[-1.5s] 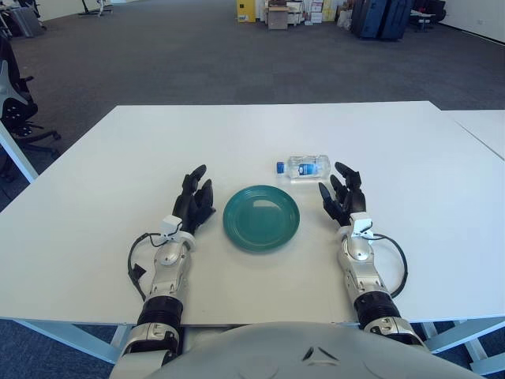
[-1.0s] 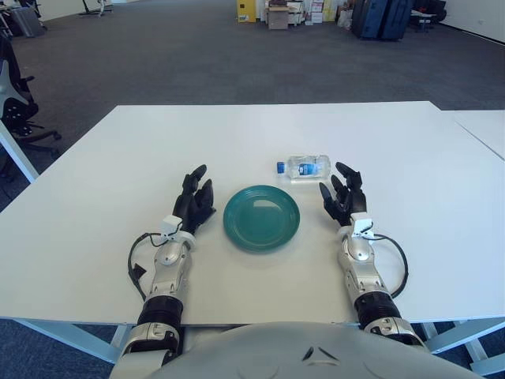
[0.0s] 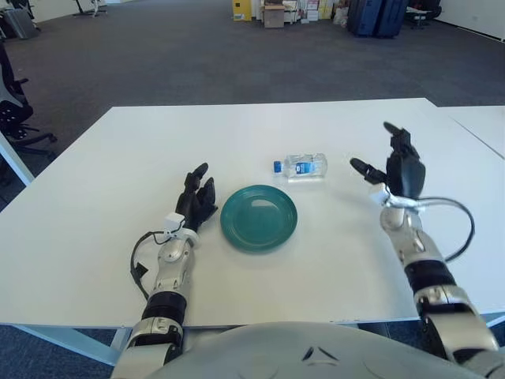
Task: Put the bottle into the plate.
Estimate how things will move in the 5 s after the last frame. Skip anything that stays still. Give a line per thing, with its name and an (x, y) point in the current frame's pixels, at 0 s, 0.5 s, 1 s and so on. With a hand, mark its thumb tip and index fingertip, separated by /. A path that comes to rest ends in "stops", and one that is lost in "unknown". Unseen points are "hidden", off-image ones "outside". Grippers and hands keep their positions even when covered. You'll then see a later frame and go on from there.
left robot hand: (212, 178)/(206, 164) (213, 178)/(206, 164) (213, 178)/(207, 164) (214, 178)/(208, 164) (215, 178)/(209, 164) (218, 178)/(211, 165) (217, 180)/(210, 166) (214, 181)/(208, 168) (211, 183)/(205, 170) (207, 186)/(202, 172) (206, 187)/(200, 173)
right robot hand: (352, 161)/(385, 123) (340, 163)/(362, 125) (328, 165)/(340, 126) (316, 167)/(317, 128) (303, 166)/(300, 126) (295, 167)/(287, 125) (299, 173)/(291, 132) (301, 180)/(295, 140) (303, 182)/(300, 143) (304, 190)/(301, 150) (305, 192)/(301, 152)

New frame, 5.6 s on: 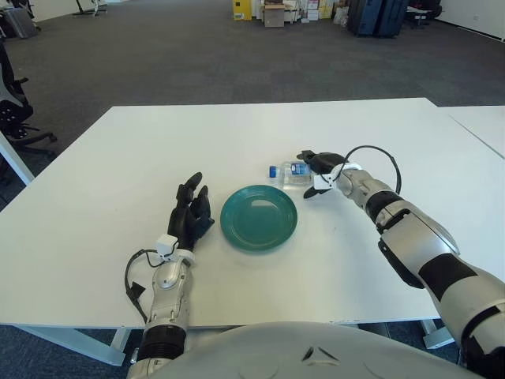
clear water bottle with blue cap: (297, 173) (299, 174) (304, 178) (307, 180) (310, 173) (318, 144) (322, 137) (315, 149) (296, 174) (279, 187) (273, 193)
right robot hand: (305, 197)/(297, 156) (307, 194)/(301, 159) (312, 192)/(305, 162) (314, 192)/(307, 164) (315, 185)/(311, 159) (314, 160)/(327, 134) (310, 150)/(329, 122) (303, 161)/(322, 137) (286, 186)/(304, 159) (270, 202)/(282, 166) (267, 209)/(273, 171)

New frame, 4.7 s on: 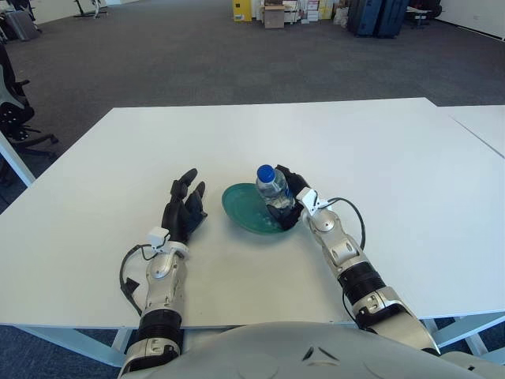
clear water bottle with blue cap: (275, 191) (272, 194) (269, 197) (263, 201) (256, 207) (251, 208) stops
green round plate: (259, 208) (257, 211) (256, 213) (259, 215) (264, 217) stops
left robot hand: (203, 182)/(196, 170) (204, 183)/(197, 170) (205, 183)/(198, 170) (207, 183)/(199, 170) (208, 184)/(200, 170) stops
right robot hand: (267, 207)/(276, 169) (266, 210)/(271, 172) (264, 214)/(265, 174) (265, 217)/(262, 177) (268, 219)/(260, 179) (271, 220)/(259, 178) (274, 223)/(258, 177) (271, 217)/(257, 167) (297, 163)/(301, 125) (323, 153)/(331, 131) (339, 154)/(349, 143)

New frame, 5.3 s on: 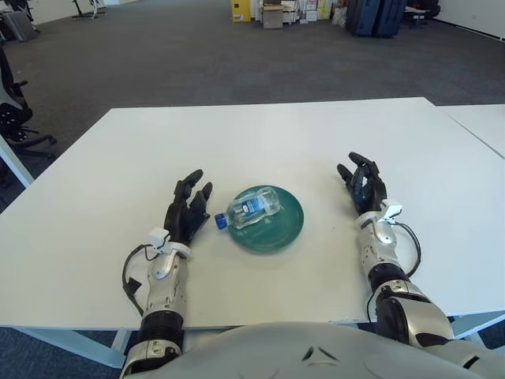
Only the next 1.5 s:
right robot hand: (339, 166)/(350, 155) (327, 169)/(336, 156) (319, 171)/(325, 157) (316, 171)/(317, 158)

